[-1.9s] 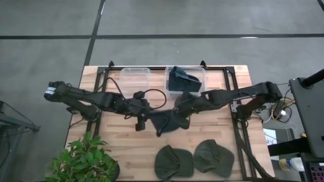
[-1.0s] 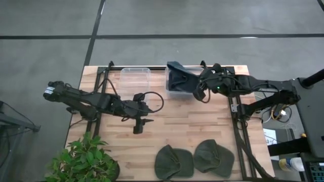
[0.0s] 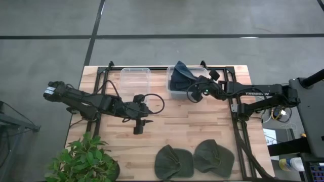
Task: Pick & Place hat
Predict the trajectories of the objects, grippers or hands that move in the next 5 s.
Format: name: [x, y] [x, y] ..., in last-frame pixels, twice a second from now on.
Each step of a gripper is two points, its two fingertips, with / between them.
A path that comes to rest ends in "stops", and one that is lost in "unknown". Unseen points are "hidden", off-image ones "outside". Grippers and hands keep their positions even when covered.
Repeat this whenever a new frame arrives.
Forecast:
robot's right gripper: [197, 81]/[197, 81] [197, 83]/[198, 81] [194, 77]/[198, 72] [188, 92]/[191, 86] [189, 115]/[190, 110] [191, 135]/[190, 130] [187, 148]/[187, 144] [185, 151]/[185, 148] [182, 152]/[182, 149] [183, 154]/[182, 151] [181, 152]/[181, 152]

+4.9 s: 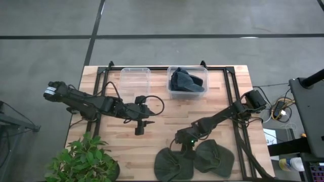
dark green cap: [173, 165] [169, 159] [170, 128] [172, 96] [170, 82] [166, 83] [162, 84] [159, 83] [142, 70] [134, 64] [134, 71]
robot's left gripper: [155, 114]/[155, 121] [155, 114]/[155, 121] [158, 113]/[159, 120] [158, 105]/[158, 113] [157, 100]/[158, 108] [157, 93]/[159, 101] [155, 92]/[156, 95] [150, 87]/[150, 87] [131, 73]/[131, 73] [122, 71]/[123, 71] [121, 81]/[121, 81]
robot's right gripper: [182, 153]/[182, 152] [180, 148]/[180, 147] [183, 121]/[183, 121] [192, 97]/[192, 97] [195, 84]/[195, 84] [189, 87]/[189, 87] [185, 90]/[185, 90] [183, 94]/[185, 90] [182, 100]/[187, 91] [184, 102]/[189, 94] [184, 104]/[189, 96]

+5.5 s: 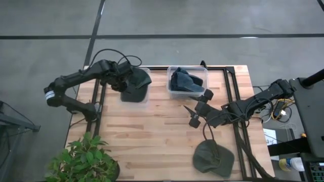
dark green cap: [135, 84] [138, 86] [139, 91] stops
dark green cap: [214, 158] [214, 158] [214, 158] [214, 158] [214, 158] [214, 158] [214, 158] [214, 158] [213, 159] [211, 160] [198, 159]
robot's left gripper: [123, 90]/[124, 91] [126, 91]/[127, 92] [128, 96]/[132, 97] [137, 82]/[140, 84] [144, 79]/[145, 83] [146, 91]/[147, 95] [149, 89]/[149, 93] stops
robot's right gripper: [184, 105]/[189, 97] [185, 106]/[189, 97] [185, 106]/[189, 98] [192, 120]/[193, 111] [209, 136]/[210, 128] [221, 143]/[224, 136] [223, 149]/[225, 142] [222, 151]/[224, 144] [222, 153]/[223, 149] [219, 150]/[219, 150] [211, 150]/[211, 150]

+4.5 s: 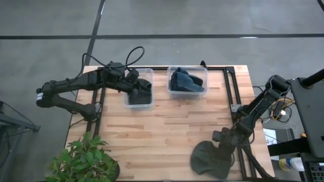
dark green cap: [211, 160] [198, 159] [196, 121] [194, 83] [195, 68] [193, 67] [192, 68] [186, 66] [169, 62] [143, 61] [142, 71]
robot's left gripper: [150, 90]/[151, 94] [150, 90]/[151, 94] [153, 86]/[153, 91] [160, 81]/[159, 87] [169, 82]/[169, 89] [173, 76]/[174, 83] [173, 71]/[175, 78] [174, 74]/[174, 74] [155, 66]/[155, 66] [130, 69]/[130, 69] [133, 79]/[134, 79]
robot's right gripper: [219, 150]/[219, 150] [211, 150]/[211, 150] [202, 127]/[202, 127] [212, 92]/[212, 92] [215, 78]/[215, 78] [213, 77]/[213, 77] [211, 78]/[211, 78] [207, 81]/[208, 81] [204, 85]/[211, 78] [200, 91]/[208, 82] [198, 95]/[205, 86]

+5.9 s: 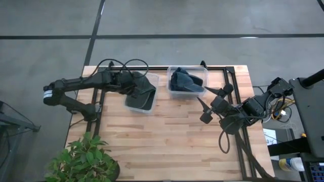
robot's left gripper: [130, 88]/[131, 89] [131, 86]/[135, 89] [135, 79]/[136, 80] [141, 99]/[141, 99] [133, 114]/[133, 114] [126, 120]/[126, 120] stops
robot's right gripper: [198, 96]/[205, 87] [196, 102]/[201, 93] [200, 107]/[200, 107] [204, 118]/[204, 118] [203, 114]/[203, 114] [202, 118]/[202, 118] [204, 119]/[204, 119] [203, 115]/[203, 115] stops

